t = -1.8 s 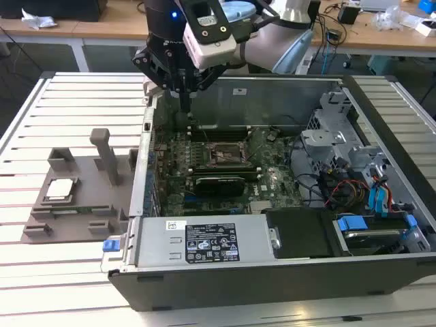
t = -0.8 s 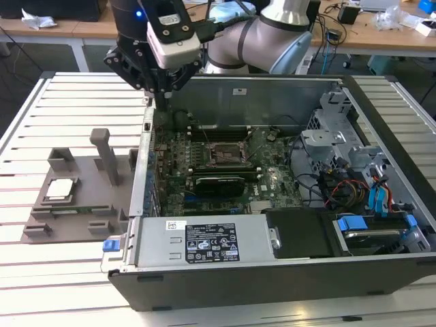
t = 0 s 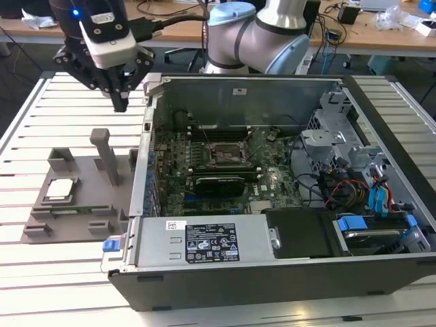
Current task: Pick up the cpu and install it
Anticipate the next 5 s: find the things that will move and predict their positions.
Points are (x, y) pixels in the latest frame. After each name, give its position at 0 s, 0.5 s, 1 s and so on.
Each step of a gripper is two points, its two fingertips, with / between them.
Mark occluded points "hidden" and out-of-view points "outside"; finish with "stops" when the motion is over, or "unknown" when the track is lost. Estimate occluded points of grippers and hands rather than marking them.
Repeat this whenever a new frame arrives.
gripper: (130, 112)/(129, 112) (110, 112)/(110, 112) (97, 112)/(96, 112) (83, 112)/(83, 112) (66, 112)/(66, 112) (48, 113)/(48, 113) (32, 113)/(32, 113) (22, 113)/(21, 113) stops

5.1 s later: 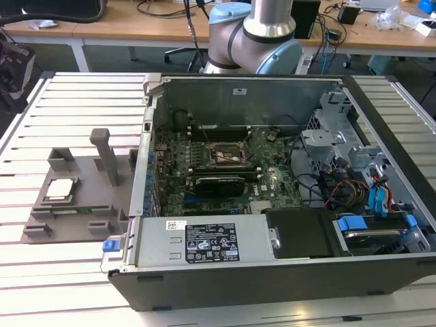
gripper: (26, 114)/(18, 113) (36, 113)/(6, 112) (39, 113)/(1, 113) (41, 119)/(3, 119) (44, 123)/(7, 124) (45, 126)/(8, 127) (48, 131)/(12, 131) (49, 133)/(14, 134) (51, 137)/(16, 137) (53, 139)/(18, 140) (55, 143)/(21, 144)

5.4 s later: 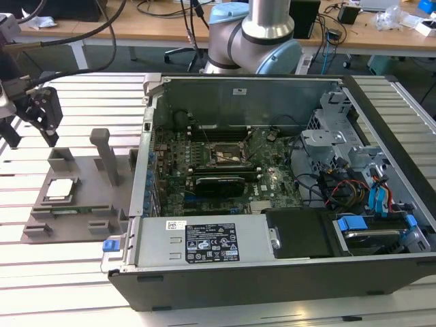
gripper: (56, 145)/(22, 146) (58, 148)/(24, 149) (59, 151)/(26, 151) (61, 153)/(28, 154) (62, 156)/(30, 157) (63, 158)/(31, 159) (65, 161)/(33, 161) (67, 164)/(35, 164) (70, 169)/(40, 169) (72, 172)/(42, 173) (74, 175)/(44, 176)

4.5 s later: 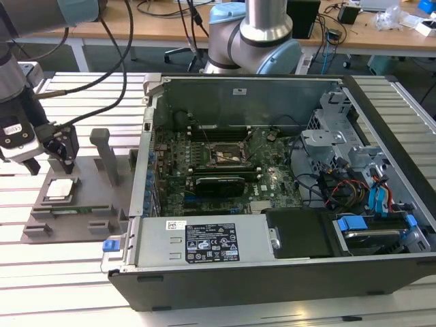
gripper: (72, 172)/(42, 173) (74, 175)/(44, 176) (74, 179)/(45, 180) (76, 184)/(48, 185) (77, 187)/(49, 189) (78, 189)/(49, 190) (78, 190)/(50, 192) (78, 190)/(51, 192) (76, 191)/(54, 193) (76, 191)/(54, 192) (74, 188)/(51, 189)

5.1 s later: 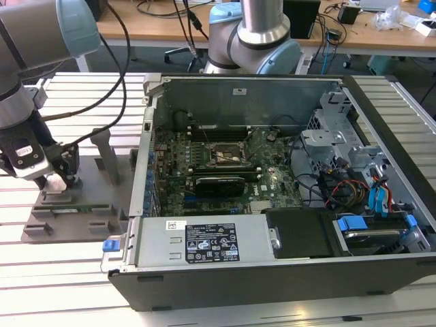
silver square CPU: (56, 183) (54, 180) (51, 177) (49, 173) (47, 170) (44, 167) (39, 160) (34, 154) (29, 146) (21, 134) (13, 122)
gripper: (73, 186)/(50, 188) (71, 183)/(48, 184) (70, 180)/(46, 181) (68, 177)/(44, 178) (65, 173)/(41, 174) (63, 169)/(38, 170) (59, 163)/(34, 164) (56, 157)/(29, 158) (51, 149)/(24, 150) (45, 139)/(17, 141) (37, 126)/(7, 127)

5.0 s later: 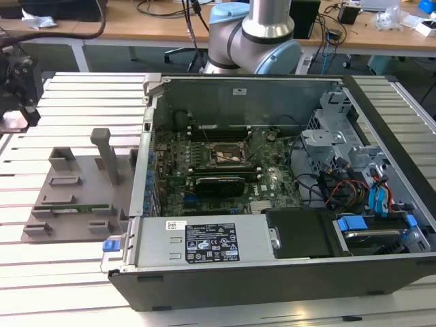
silver square CPU: (13, 122) (6, 111) (11, 109) (21, 109) (36, 109) (47, 109) (57, 109) (69, 109) (81, 109) (92, 108) (104, 108)
gripper: (37, 126)/(7, 127) (31, 115)/outside (32, 115)/(1, 116) (46, 115)/(15, 116) (59, 115)/(29, 116) (72, 115)/(41, 116) (81, 115)/(50, 116) (91, 114)/(61, 116) (101, 114)/(71, 116) (112, 114)/(82, 116) (123, 114)/(93, 115)

